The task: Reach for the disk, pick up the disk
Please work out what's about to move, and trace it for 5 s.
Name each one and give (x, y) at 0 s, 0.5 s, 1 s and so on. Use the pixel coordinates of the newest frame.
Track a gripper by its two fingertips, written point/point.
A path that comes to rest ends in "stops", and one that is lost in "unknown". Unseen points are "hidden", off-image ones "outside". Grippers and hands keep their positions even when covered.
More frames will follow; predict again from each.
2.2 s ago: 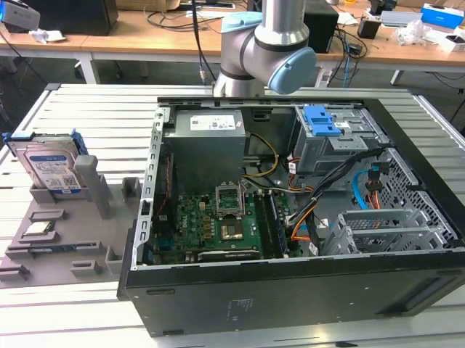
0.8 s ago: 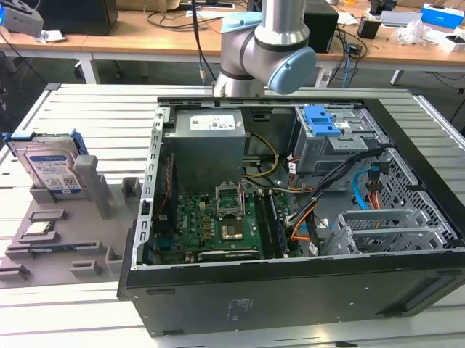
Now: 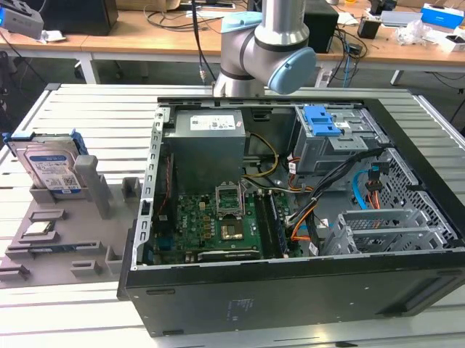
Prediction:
gripper: outside (0, 128)/outside (4, 122)/outside (7, 117)/outside (13, 110)/outside (17, 111)/(3, 128) (18, 114)/(4, 131) (19, 115)/(6, 133) (20, 117)/(7, 134) (22, 119)/(9, 136) (24, 122)/(11, 139)

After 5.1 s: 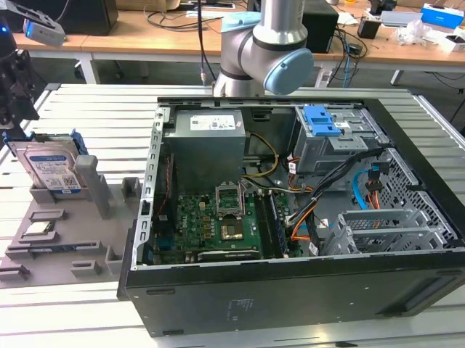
gripper: (24, 122)/(11, 140) (26, 125)/(14, 143) (27, 129)/(15, 146) (28, 132)/(16, 150) (31, 135)/(20, 153) (34, 138)/(23, 156) (35, 140)/(24, 158) (36, 141)/(26, 159) (38, 143)/(28, 161) (39, 145)/(29, 162) (41, 147)/(31, 165)

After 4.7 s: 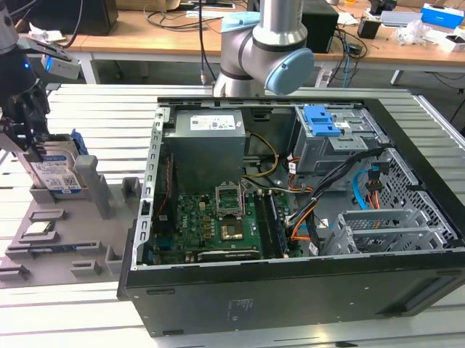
gripper: (40, 146)/(30, 163) (42, 148)/(32, 166) (43, 151)/(34, 168) (44, 151)/(34, 169) (44, 151)/(34, 169) (44, 151)/(34, 169) (44, 150)/(33, 170) (44, 150)/(34, 170) (43, 156)/(37, 167) stops

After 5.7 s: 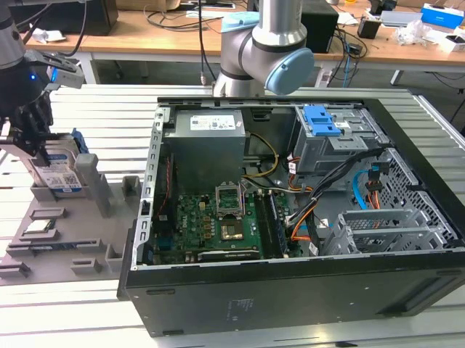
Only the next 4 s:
hard disk in blue caddy: (53, 163) (53, 162) (51, 158) (48, 153) (46, 148) (43, 142) (41, 136) (38, 129) (34, 121)
gripper: (43, 157)/(37, 167) (42, 156)/(37, 166) (40, 151)/(34, 161) (37, 146)/(31, 156) (33, 139)/(27, 150) (29, 133)/(23, 143) (25, 126)/(19, 136) (21, 118)/(14, 128) (17, 110)/(9, 120)

